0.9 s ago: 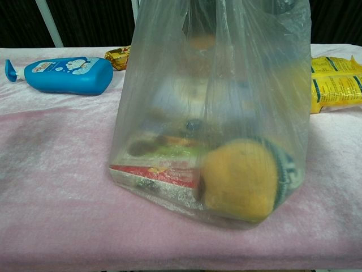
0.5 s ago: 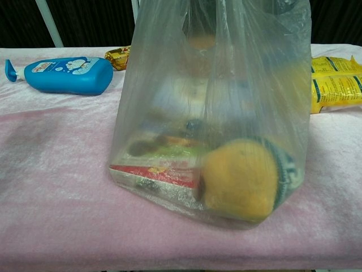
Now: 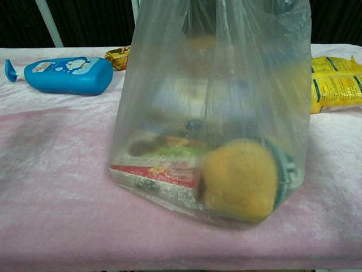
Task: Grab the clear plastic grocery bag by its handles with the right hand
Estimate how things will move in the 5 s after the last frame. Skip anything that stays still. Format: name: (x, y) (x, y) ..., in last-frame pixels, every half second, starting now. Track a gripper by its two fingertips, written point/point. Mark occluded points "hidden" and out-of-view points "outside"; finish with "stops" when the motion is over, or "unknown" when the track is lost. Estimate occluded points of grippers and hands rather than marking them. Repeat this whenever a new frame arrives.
clear plastic grocery bag: (212, 109) (212, 109) (212, 109) (211, 109) (208, 111) (205, 112) (205, 113) (204, 113) (206, 111) (203, 113) (203, 113)

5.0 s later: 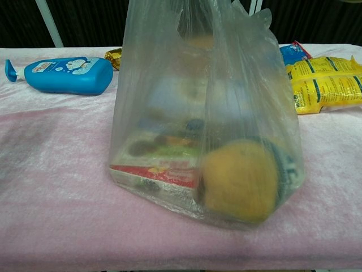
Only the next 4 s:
clear plastic grocery bag: (203, 113) (194, 114) (193, 110) (188, 103) (200, 107) (196, 107) (195, 103) (206, 105) (157, 90)
right gripper: outside (156, 28)/(145, 5) (147, 7)/(141, 0) outside outside outside outside outside outside

